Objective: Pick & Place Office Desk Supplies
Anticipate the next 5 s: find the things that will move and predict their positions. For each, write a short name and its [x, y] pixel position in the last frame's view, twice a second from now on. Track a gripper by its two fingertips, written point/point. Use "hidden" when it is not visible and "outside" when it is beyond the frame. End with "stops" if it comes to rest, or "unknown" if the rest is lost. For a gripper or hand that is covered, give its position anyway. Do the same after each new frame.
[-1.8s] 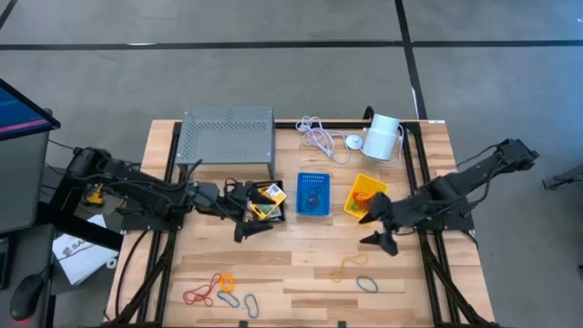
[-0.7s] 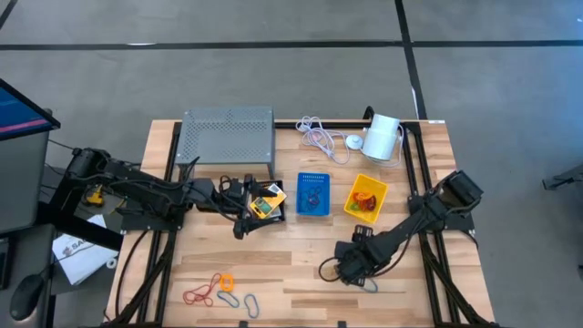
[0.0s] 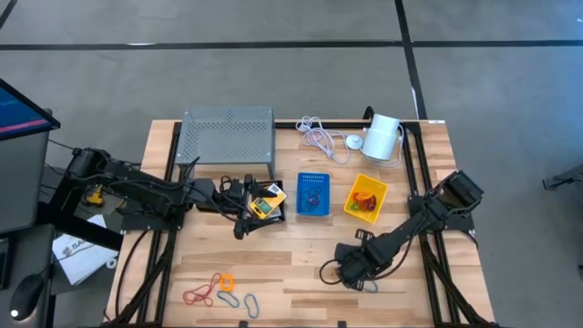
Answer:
yellow rubber band: hidden hidden [335, 215] [320, 200] [313, 200] stops
robot's right gripper: [352, 258]/[352, 257] [352, 249]/[352, 249] [343, 218]/[343, 218] [327, 192]/[327, 192] [314, 193]/[314, 193] [311, 194]/[311, 194] [316, 194]/[320, 186] [313, 193]/[319, 181] [342, 201]/[347, 188] [364, 243]/[368, 230] [362, 268]/[368, 255]

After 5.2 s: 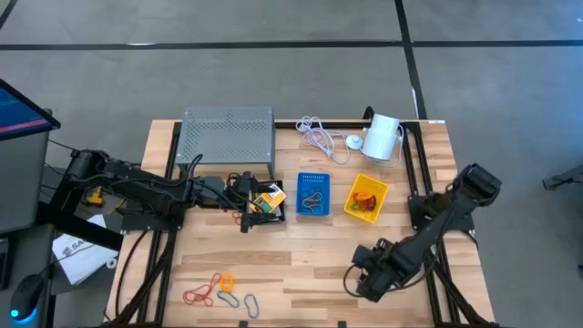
blue rubber band: hidden [367, 284] [366, 283] [360, 271] [354, 258] [331, 211] [321, 191] [317, 193] [314, 199] stops
robot's right gripper: [363, 278]/[369, 264] [367, 282]/[374, 269] [369, 279]/[372, 274] [369, 275]/[369, 275] [360, 256]/[360, 256] [337, 206]/[337, 206] [322, 186]/[322, 186] [311, 192]/[311, 192] [309, 192]/[309, 192] [313, 195]/[316, 187] [322, 186]/[327, 176]

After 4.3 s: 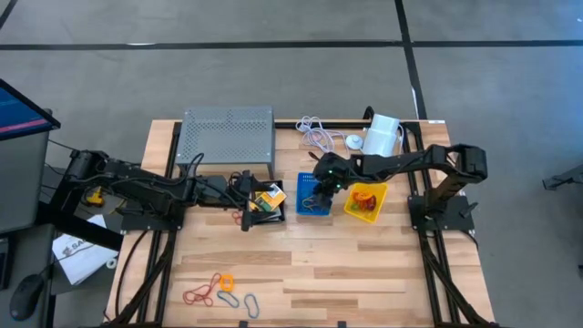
small red rubber band: [241, 219] [241, 219] [241, 219] [241, 219] hidden hidden hidden hidden [254, 213] [285, 193] [310, 190]
robot's left gripper: [274, 190]/[276, 213] [274, 192]/[276, 213] [263, 203]/[268, 220] [238, 200]/[242, 216] [236, 205]/[238, 222] [242, 210]/[242, 226] [240, 217]/[240, 227] [238, 225]/[238, 225] [246, 217]/[246, 217] [287, 193]/[287, 193] [311, 190]/[311, 190]
robot's right gripper: [313, 193]/[314, 190] [314, 192]/[319, 181] [349, 175]/[352, 167] [372, 180]/[373, 174] [382, 184]/[382, 179] [388, 186]/[388, 180] [388, 186]/[387, 180] [388, 186]/[387, 180] [388, 186]/[387, 180] [394, 182]/[393, 176] [395, 182]/[395, 176]

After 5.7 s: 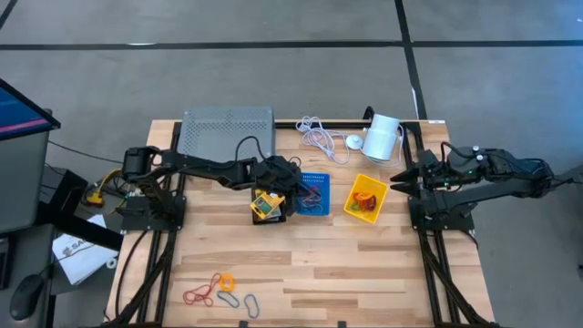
robot's left gripper: [309, 195]/[309, 195] [309, 196]/[309, 196] [313, 199]/[313, 200] [311, 192]/[315, 202] [304, 191]/[310, 200] [310, 195]/[312, 208] [283, 219]/[283, 233] [225, 271]/[229, 285] [201, 285]/[207, 299] [208, 279]/[214, 293] [205, 281]/[211, 289]

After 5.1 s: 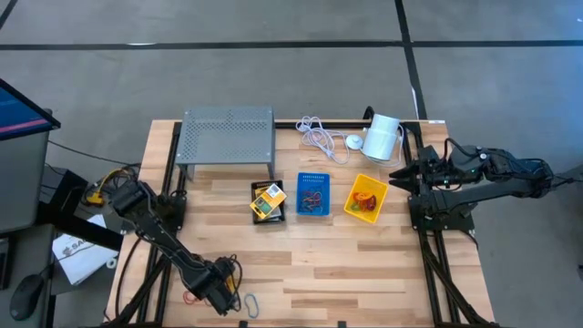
long red rubber band: [202, 292] hidden [233, 249] [248, 234] [271, 215] [292, 198] [305, 195] [312, 199] stops
robot's left gripper: [208, 284]/[210, 287] [211, 285]/[211, 285] [226, 258]/[226, 258] [251, 232]/[251, 232] [270, 211]/[270, 211] [294, 188]/[294, 188] [311, 183]/[311, 183] [313, 188]/[313, 188] [312, 196]/[312, 196] [315, 198]/[315, 199] [316, 194]/[318, 203]
robot's right gripper: [388, 182]/[388, 176] [388, 182]/[388, 176] [388, 181]/[388, 175] [364, 188]/[366, 182] [354, 179]/[356, 173] [348, 183]/[350, 176] stops

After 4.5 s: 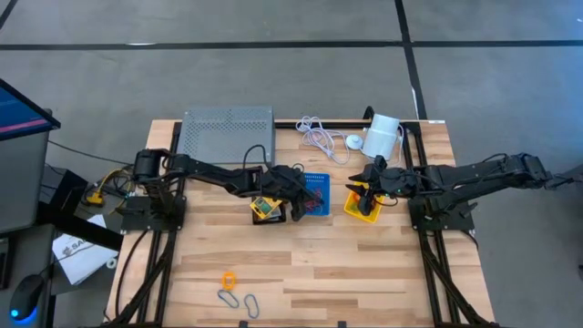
robot's left gripper: [315, 198]/[315, 199] [316, 195]/[318, 202] [311, 189]/[315, 198] [309, 192]/[308, 206] [311, 196]/[312, 209] [264, 238]/[263, 251] [225, 280]/[226, 289] [227, 276]/[229, 284] [223, 271]/[225, 279] [222, 271]/[223, 276] [224, 277]/[224, 277]
robot's right gripper: [346, 185]/[349, 179] [346, 185]/[349, 179] [346, 186]/[349, 179] [347, 186]/[349, 179] [347, 186]/[350, 180] [349, 187]/[351, 181] [348, 193]/[350, 187] [348, 200]/[350, 193] [349, 205]/[350, 198] stops

